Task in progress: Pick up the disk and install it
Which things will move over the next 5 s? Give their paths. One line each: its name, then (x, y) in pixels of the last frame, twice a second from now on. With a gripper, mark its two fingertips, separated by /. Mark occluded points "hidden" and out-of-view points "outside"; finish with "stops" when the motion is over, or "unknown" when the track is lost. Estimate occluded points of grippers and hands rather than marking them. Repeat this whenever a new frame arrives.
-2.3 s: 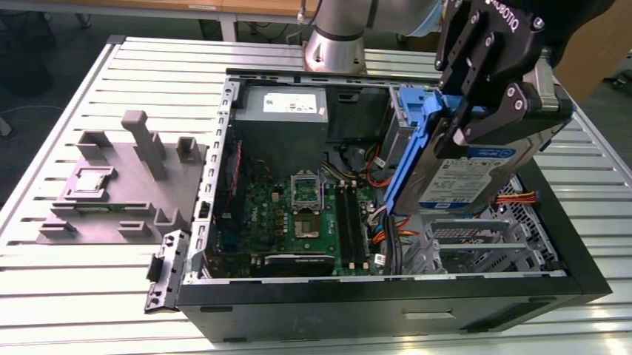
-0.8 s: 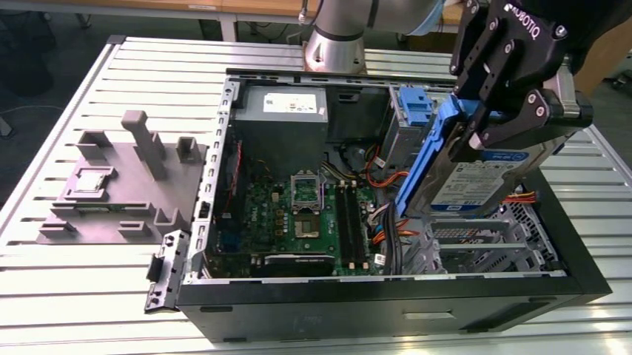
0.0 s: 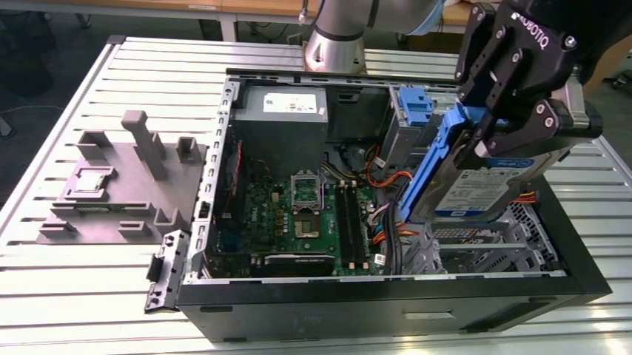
hard disk in blue caddy: (485, 168) (491, 169) (496, 171) (501, 173) (504, 174) (509, 175) (513, 177) (517, 178) (520, 181) stops
gripper: (458, 139)/(467, 162) (464, 139)/(474, 163) (470, 140)/(480, 164) (472, 143)/(483, 167) (475, 145)/(486, 168) (480, 146)/(491, 169) (486, 147)/(497, 170) (490, 148)/(501, 172) (492, 151)/(503, 175) (495, 153)/(506, 177) (496, 154)/(507, 178)

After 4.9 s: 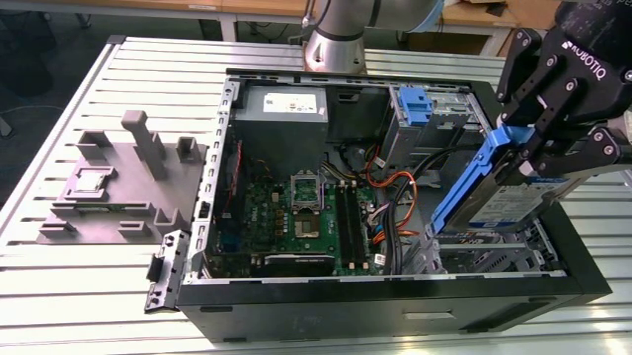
hard disk in blue caddy: (522, 182) (522, 185) (522, 187) (522, 189) (521, 191) (520, 192) (518, 194) (516, 195) (513, 197) (512, 198) (503, 207)
gripper: (495, 154)/(507, 178) (497, 156)/(508, 179) (497, 158)/(508, 182) (496, 161)/(508, 185) (496, 163)/(507, 187) (495, 165)/(506, 189) (494, 167)/(505, 191) (492, 169)/(503, 193) (491, 172)/(502, 196) stops

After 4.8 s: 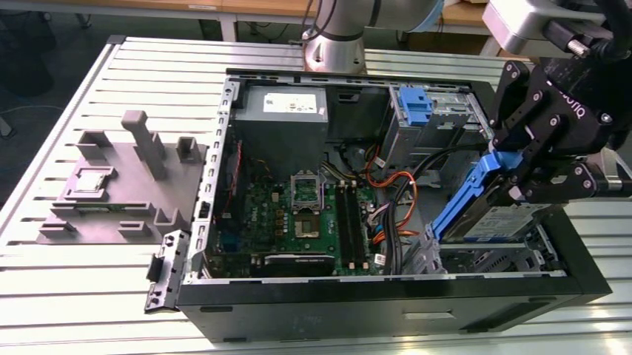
hard disk in blue caddy: (511, 199) (492, 218) (474, 237) (455, 256) stops
gripper: (489, 176)/(499, 199) (489, 176)/(499, 199) (487, 171)/(502, 204) (484, 174)/(499, 209) (480, 182)/(493, 212) (479, 195)/(485, 209) (478, 207)/(478, 207) (475, 211)/(475, 211) stops

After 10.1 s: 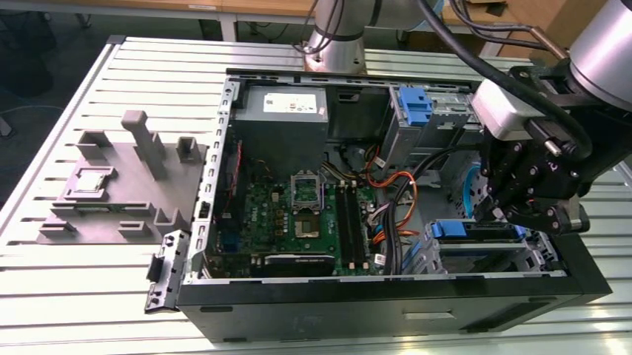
gripper: (485, 215)/(485, 216) (488, 212)/(488, 212) (488, 211)/(488, 211) (490, 211)/(490, 211) (497, 210)/(497, 210) (498, 207)/(499, 207) (502, 202)/(502, 203) (507, 200)/(507, 200) (508, 199)/(508, 199) (510, 199)/(510, 199) (516, 194)/(516, 194)

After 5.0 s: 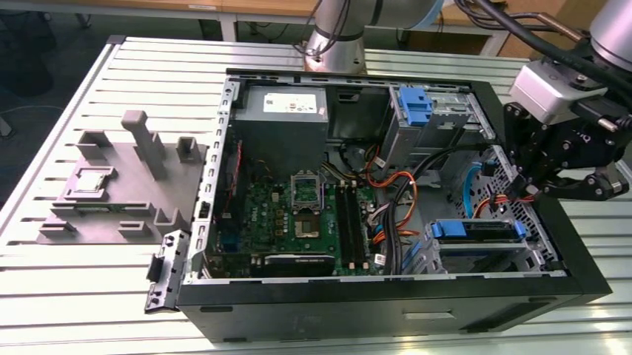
gripper: (516, 194)/(516, 194) (520, 190)/(523, 194) (523, 190)/(528, 195) (523, 187)/(532, 197) (523, 187)/(533, 197) (525, 187)/(536, 197) (528, 187)/(539, 196) stops

